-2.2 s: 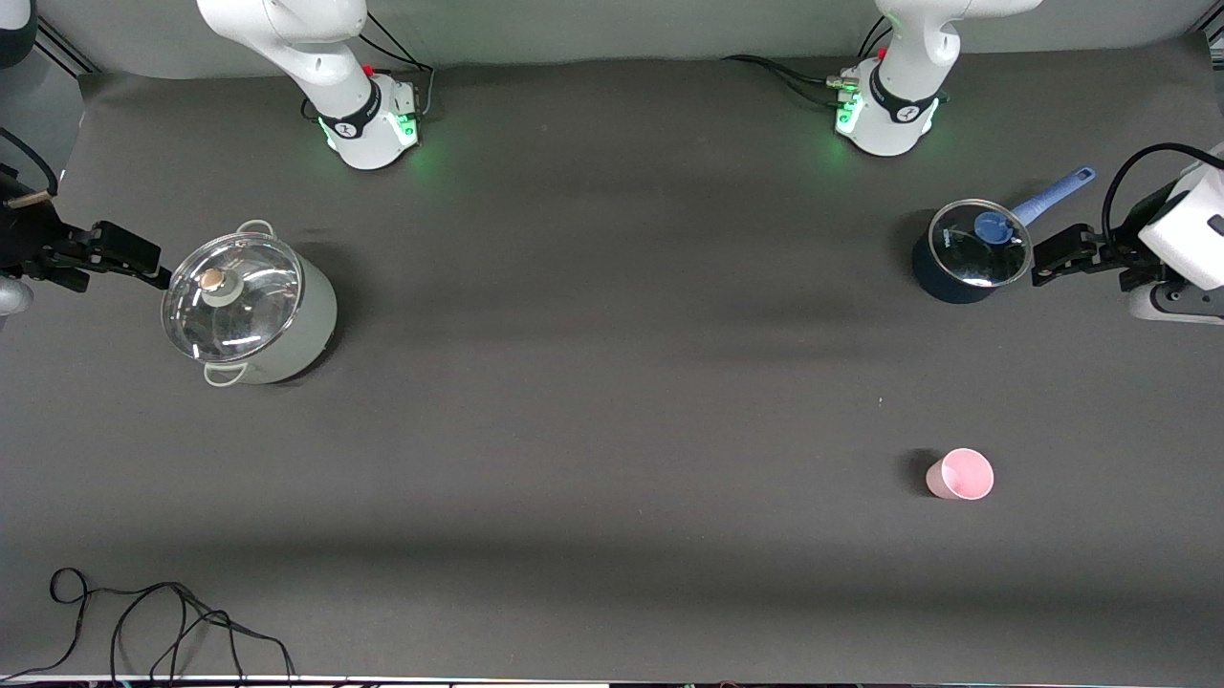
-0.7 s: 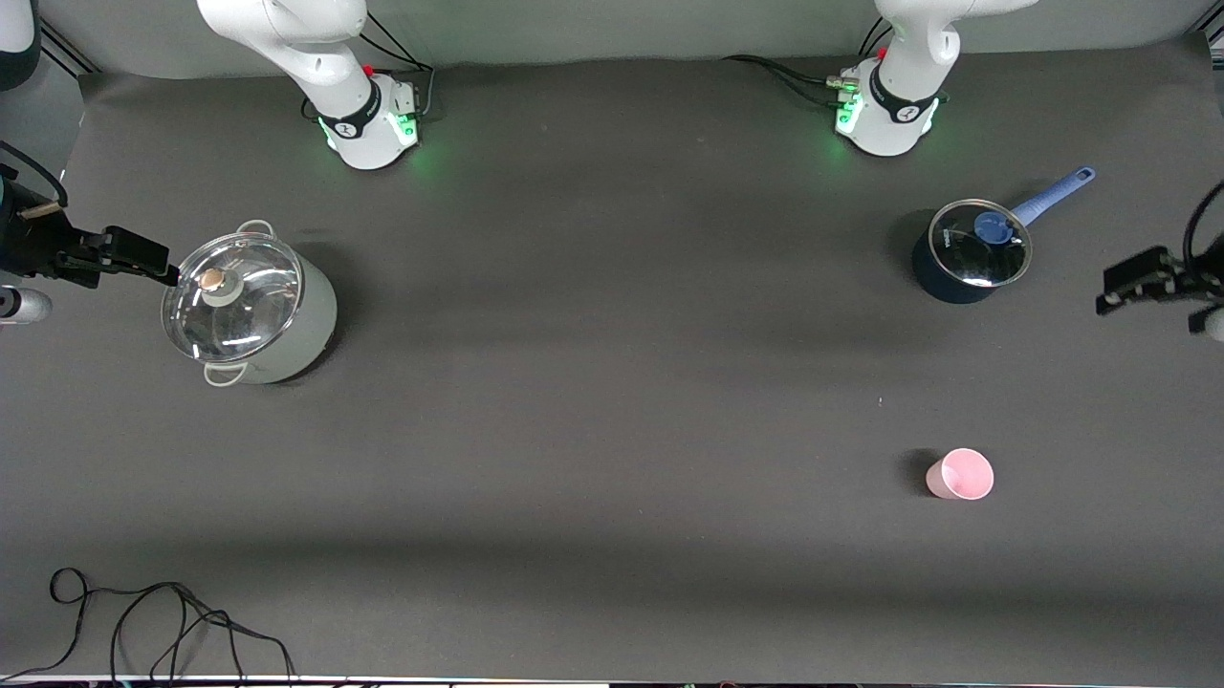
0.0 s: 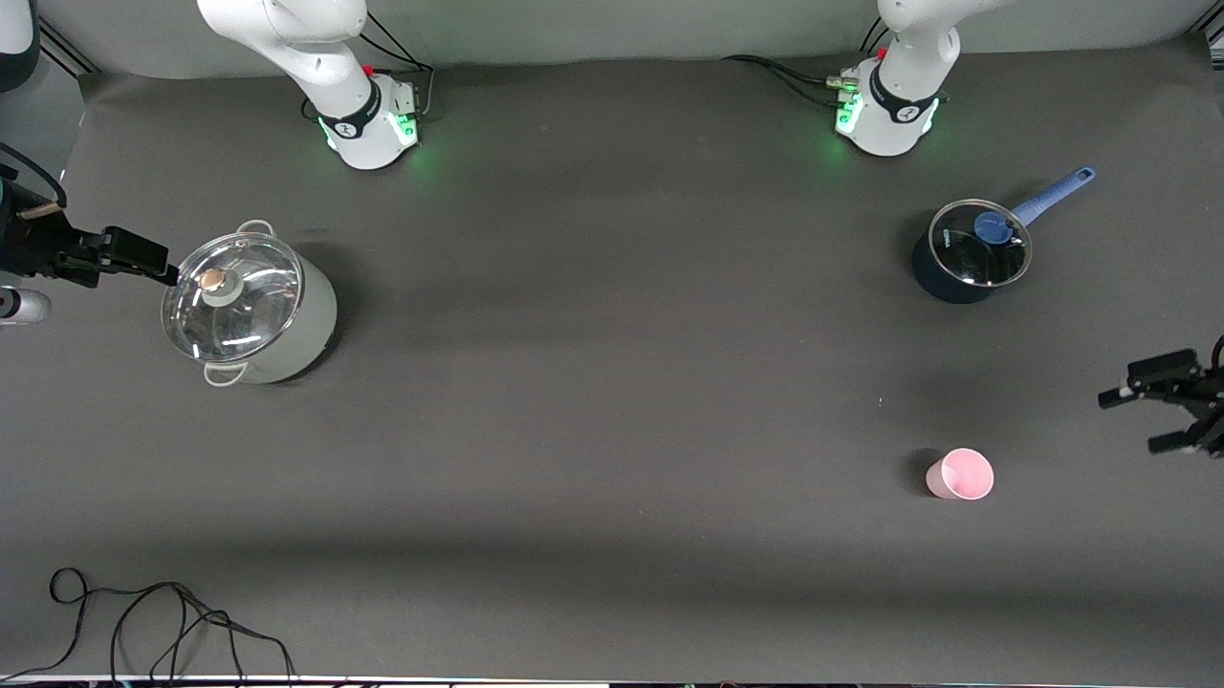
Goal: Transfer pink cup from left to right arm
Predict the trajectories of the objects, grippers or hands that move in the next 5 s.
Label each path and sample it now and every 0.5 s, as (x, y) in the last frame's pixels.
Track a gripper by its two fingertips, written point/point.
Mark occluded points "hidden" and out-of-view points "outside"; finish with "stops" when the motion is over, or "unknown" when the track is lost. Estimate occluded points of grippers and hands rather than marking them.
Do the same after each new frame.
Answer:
pink cup: (960, 474) (960, 474) (960, 474) (960, 474) (960, 474) (960, 474) (960, 474) (960, 481) (924, 482) (835, 445) (726, 372)
robot's left gripper: (1102, 403)/(1149, 445) (1051, 450)/(1085, 497) (1007, 466)/(1041, 513) (993, 465)/(1028, 514) (973, 460)/(1007, 509) (946, 454)/(977, 502) (930, 462)/(958, 504) (930, 468)/(952, 502) (905, 476)/(925, 514) (802, 430)/(826, 472) (694, 364)/(720, 407)
robot's right gripper: (97, 263)/(170, 263) (91, 263)/(162, 263) (90, 263)/(162, 263) (81, 262)/(153, 263) (88, 261)/(161, 261) (89, 260)/(162, 259) (89, 256)/(162, 256) (90, 256)/(162, 255) (91, 255)/(163, 255) (71, 216)/(147, 213) (97, 230)/(169, 224)

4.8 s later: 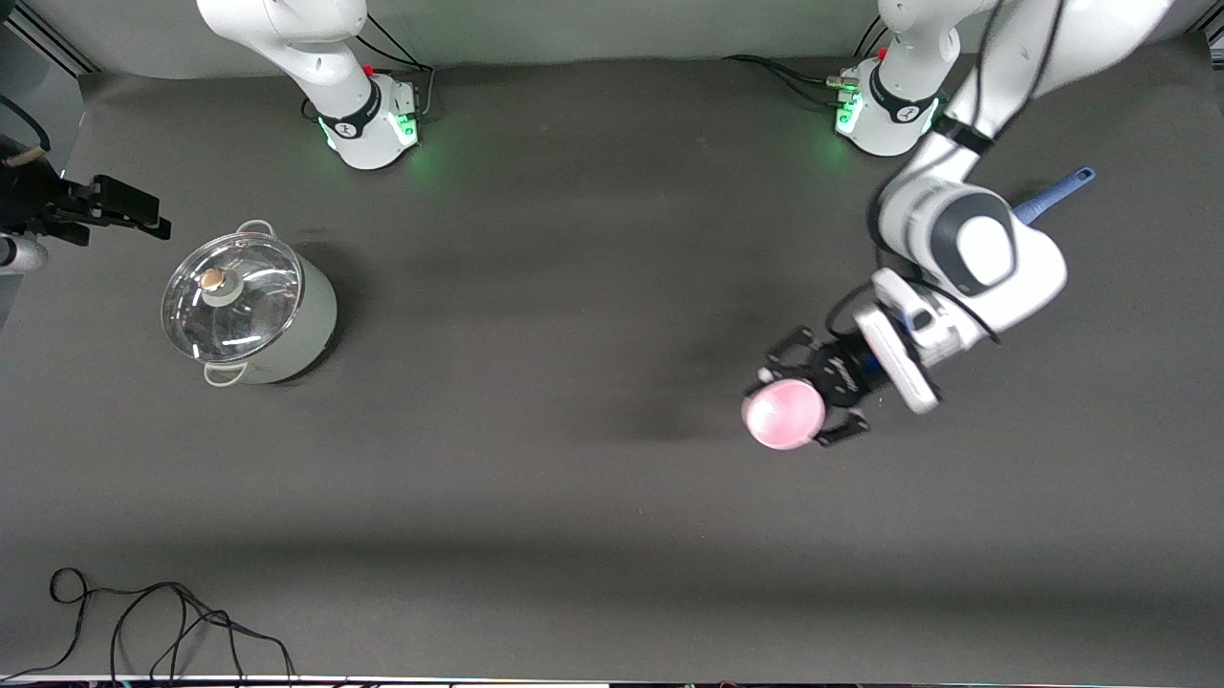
pink cup: (782, 413) (670, 331) (578, 242) (556, 222) (557, 231) (561, 250) (564, 264) (563, 269) (561, 269) (557, 269) (554, 277)
robot's left gripper: (746, 398)/(772, 441) (641, 323)/(670, 366) (542, 224)/(574, 267) (533, 220)/(565, 263) (532, 221)/(565, 264) (534, 230)/(566, 273) (544, 268)/(576, 307) stops
robot's right gripper: (89, 222)/(164, 217) (92, 227)/(165, 223) (155, 196)/(204, 220) (278, 106)/(307, 153) (396, 134)/(421, 191) (463, 160)/(494, 212) (502, 177)/(541, 227) (509, 218)/(546, 270) (521, 234)/(542, 265) (529, 246)/(533, 251) (528, 247)/(532, 251)

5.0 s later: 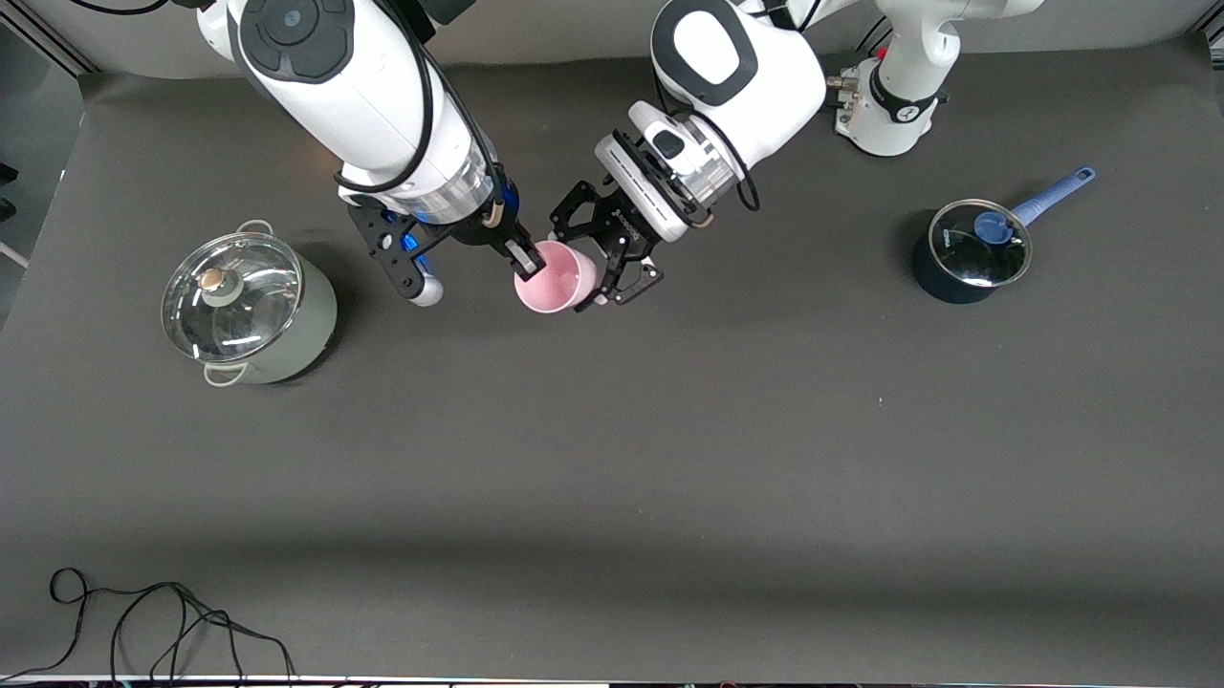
pink cup: (555, 277) (549, 283) (511, 298) (397, 323) (316, 347) (347, 375) (363, 386) stops
robot's left gripper: (539, 264)/(573, 307) (538, 255)/(583, 312) (561, 292)/(608, 345) (637, 354)/(684, 407) (722, 358)/(752, 419) (781, 326)/(796, 387) (892, 279)/(910, 332) (986, 273)/(1037, 312) (1039, 276)/(1114, 285) (1038, 287)/(1119, 285) (1054, 286)/(1134, 282)
robot's right gripper: (528, 247)/(532, 251) (528, 249)/(530, 252) (485, 275)/(488, 277) (369, 312)/(373, 313) (276, 335)/(280, 335) (319, 376)/(322, 376) (331, 369)/(333, 370) (343, 385)/(345, 386) (336, 396)/(341, 397) (290, 377)/(324, 389) (226, 340)/(279, 357)

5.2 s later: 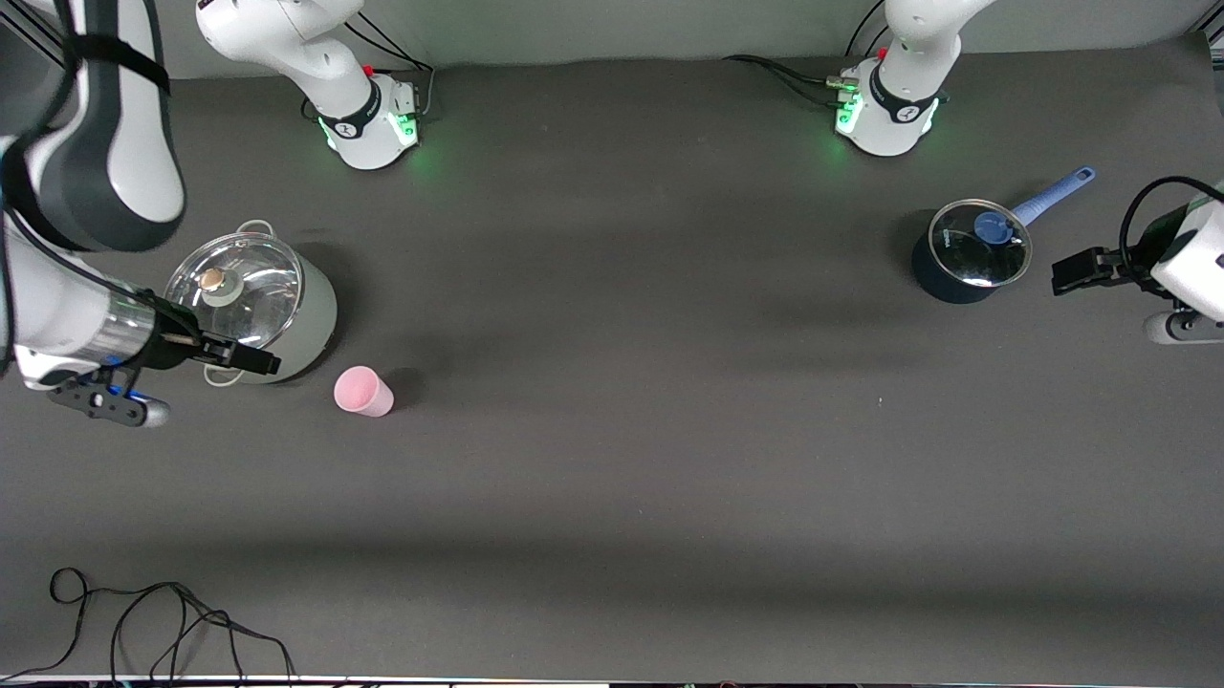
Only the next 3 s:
robot's left gripper: (1058, 287)/(1139, 284) (1036, 278)/(1119, 277) (1031, 282)/(1112, 284) (1044, 271)/(1127, 272) stops
robot's right gripper: (217, 337)/(271, 354) (162, 294)/(222, 306) (152, 292)/(216, 303) (132, 300)/(192, 312) (93, 273)/(164, 279) stops

